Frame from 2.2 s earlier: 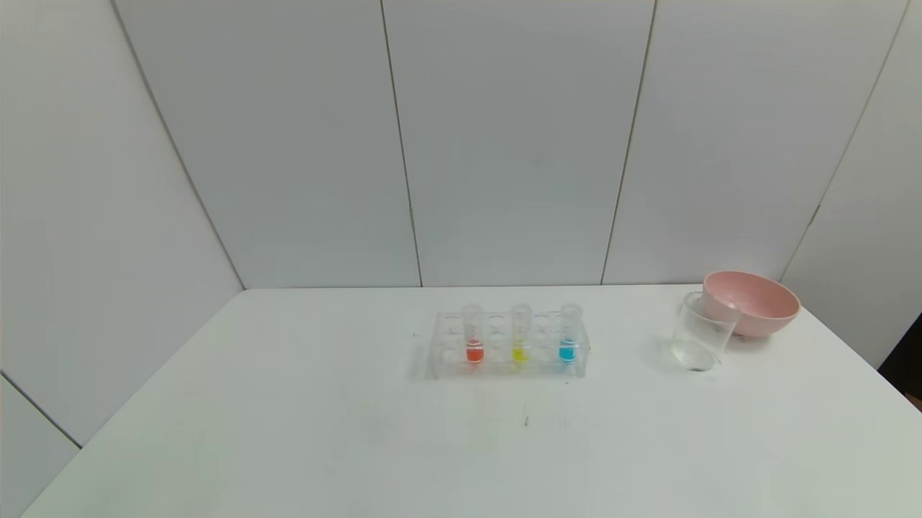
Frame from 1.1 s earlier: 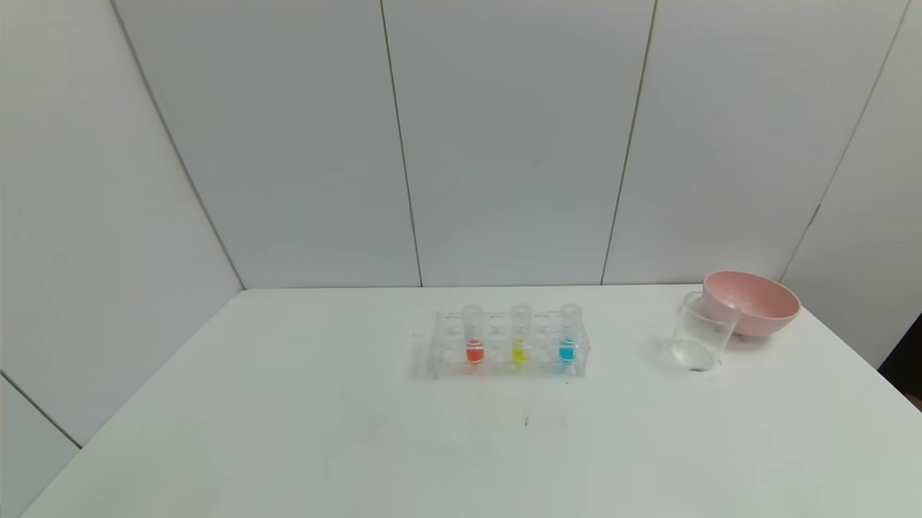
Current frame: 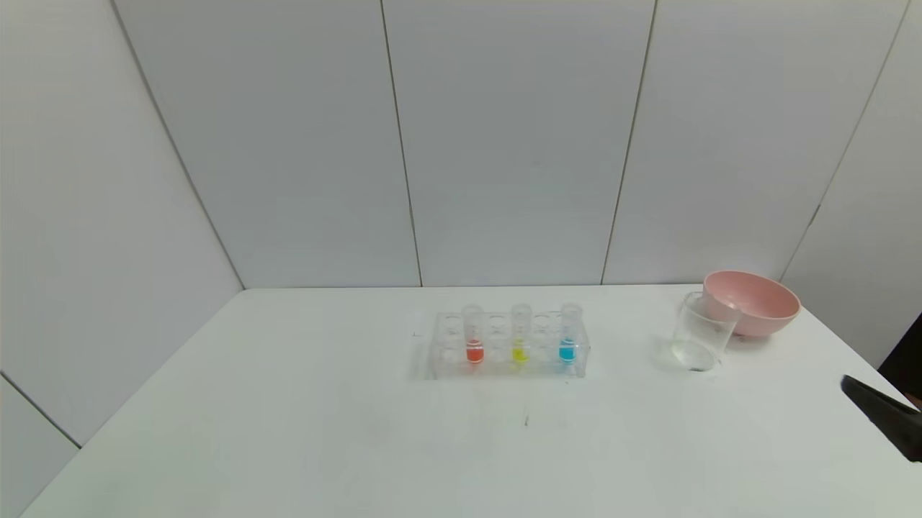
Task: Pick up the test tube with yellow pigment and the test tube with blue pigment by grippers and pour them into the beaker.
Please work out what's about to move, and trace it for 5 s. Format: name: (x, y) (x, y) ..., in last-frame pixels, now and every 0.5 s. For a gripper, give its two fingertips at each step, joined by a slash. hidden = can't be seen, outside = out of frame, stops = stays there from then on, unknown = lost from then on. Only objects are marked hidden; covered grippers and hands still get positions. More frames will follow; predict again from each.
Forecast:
robot's right gripper: (852, 385)/outside (684, 365)/(773, 363) (544, 373)/(631, 369) (483, 376)/(558, 370) (484, 352)/(553, 345) (491, 327)/(552, 322) (491, 322)/(547, 318) (510, 320)/(530, 319) (514, 318)/(531, 317) (517, 296)/(534, 295) (517, 269)/(535, 267)

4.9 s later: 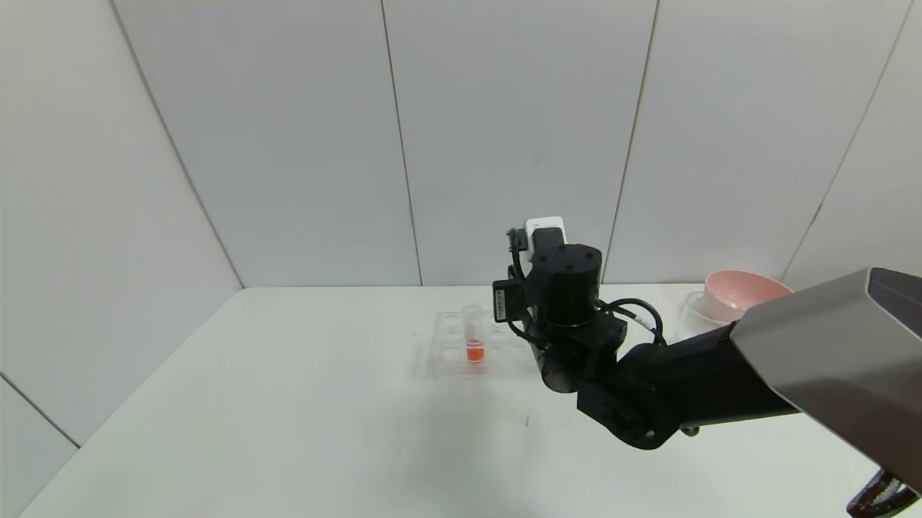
test tube with yellow pigment: hidden hidden (614, 299) (761, 283) (831, 252) (829, 272) (804, 278) (797, 281) (793, 287) (783, 294) (783, 297)
robot's right gripper: (517, 269)/(535, 267) (515, 273)/(534, 270) (562, 289)/(576, 282) (733, 274)/(738, 266) (806, 245)/(811, 237) (803, 271)/(807, 261) (774, 278)/(779, 267) (766, 286)/(772, 273) (770, 293)/(775, 279) (757, 301)/(761, 287) (758, 307)/(761, 292)

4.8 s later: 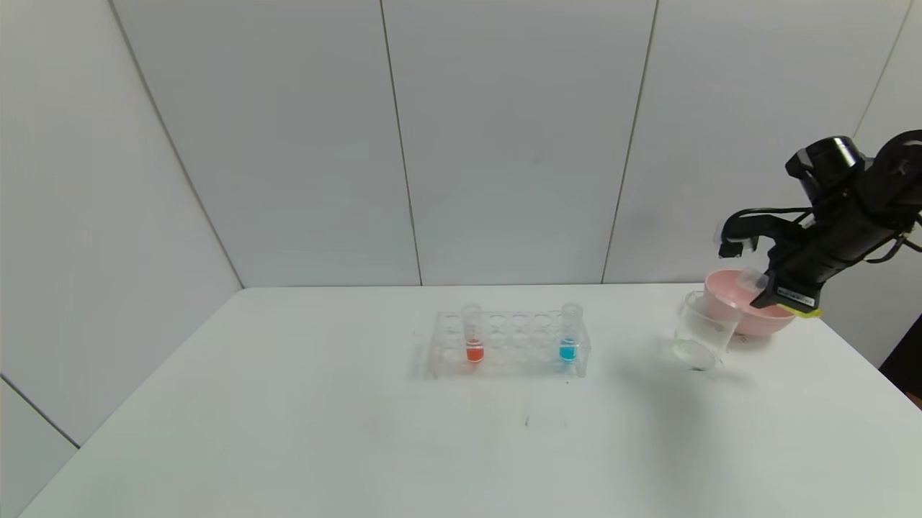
test tube with yellow pigment: (782, 296) (785, 298) (790, 298) (792, 295) (791, 289) (794, 282) (779, 283) (766, 262) (779, 239) (812, 233) (810, 249)
robot's right gripper: (757, 305)/(760, 290) (762, 309)/(765, 295) (770, 310)/(772, 295) (772, 308)/(772, 292) (772, 305)/(770, 288) (780, 296)/(775, 279) (764, 299)/(760, 283) (728, 269)/(734, 256) (755, 227)/(763, 223) (796, 225)/(808, 223) (823, 264)/(837, 263)

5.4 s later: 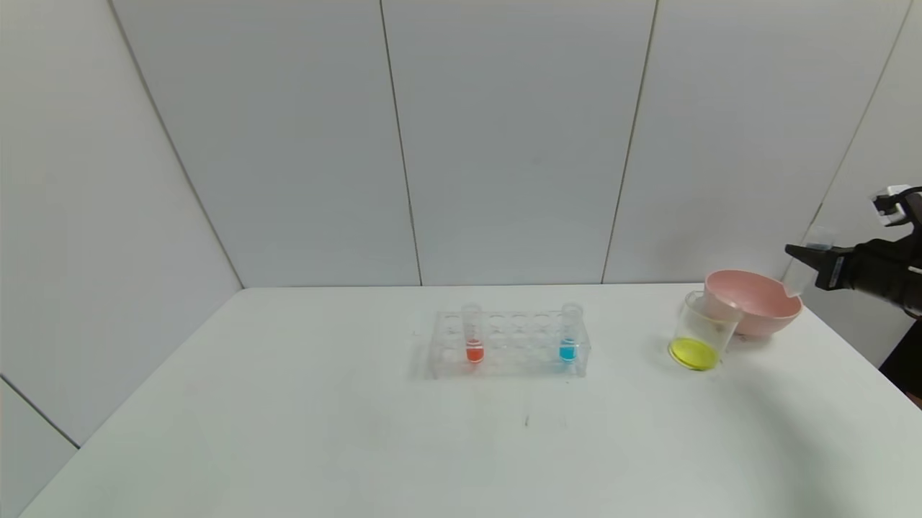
test tube with yellow pigment: (808, 262) (750, 247) (743, 269) (742, 299) stops
robot's right gripper: (793, 253)/(807, 252) (740, 237)/(753, 237) (729, 250)/(750, 250) (721, 246)/(756, 245) (683, 233)/(730, 236) (654, 283)/(719, 285) (620, 355)/(705, 351) (585, 408)/(675, 402) (557, 404)/(638, 396) (540, 350)/(609, 341) (534, 340)/(598, 333)

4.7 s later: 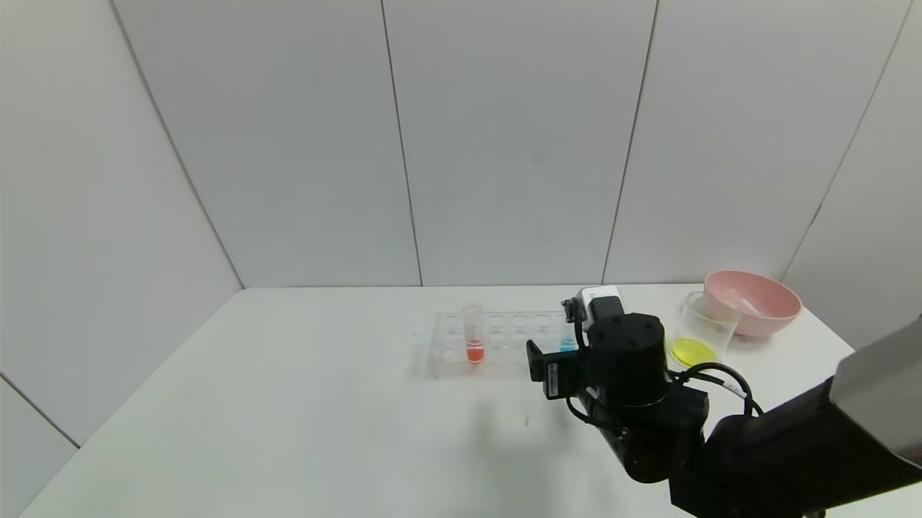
test tube with blue pigment: (569, 334) hidden hidden hidden (573, 319) (577, 304) (598, 299) (688, 305) (802, 297) (828, 280) (808, 274)
robot's right gripper: (535, 343)/(601, 335) (537, 333)/(599, 327) (538, 328)/(599, 323) (557, 324)/(581, 323) (561, 319)/(577, 317) (569, 286)/(586, 284) (577, 284)/(595, 281) (692, 297)/(704, 291) (806, 294)/(814, 285) (825, 271)/(833, 262) (797, 270)/(804, 260)

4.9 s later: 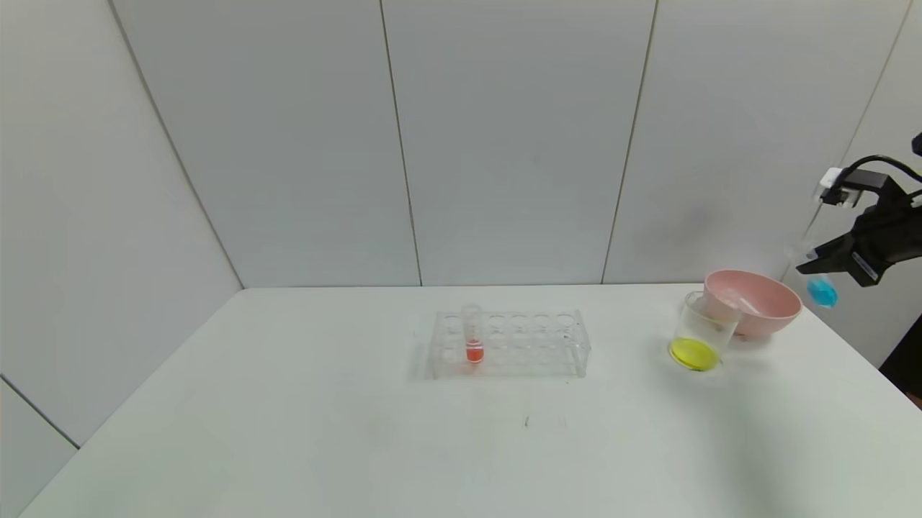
test tube with blue pigment: (811, 273) (791, 276) (775, 277) (775, 282) (774, 280) (773, 279) (775, 271) (778, 262) (759, 248) (727, 231) (696, 214)
robot's right gripper: (803, 270)/(810, 260) (774, 276)/(781, 265) (761, 277)/(765, 264) (758, 285)/(760, 270) (757, 286)/(757, 272) (752, 288)/(750, 273) (764, 281)/(759, 265) (769, 273)/(761, 258) (768, 268)/(758, 253) (732, 273)/(730, 257) (693, 210)/(702, 202)

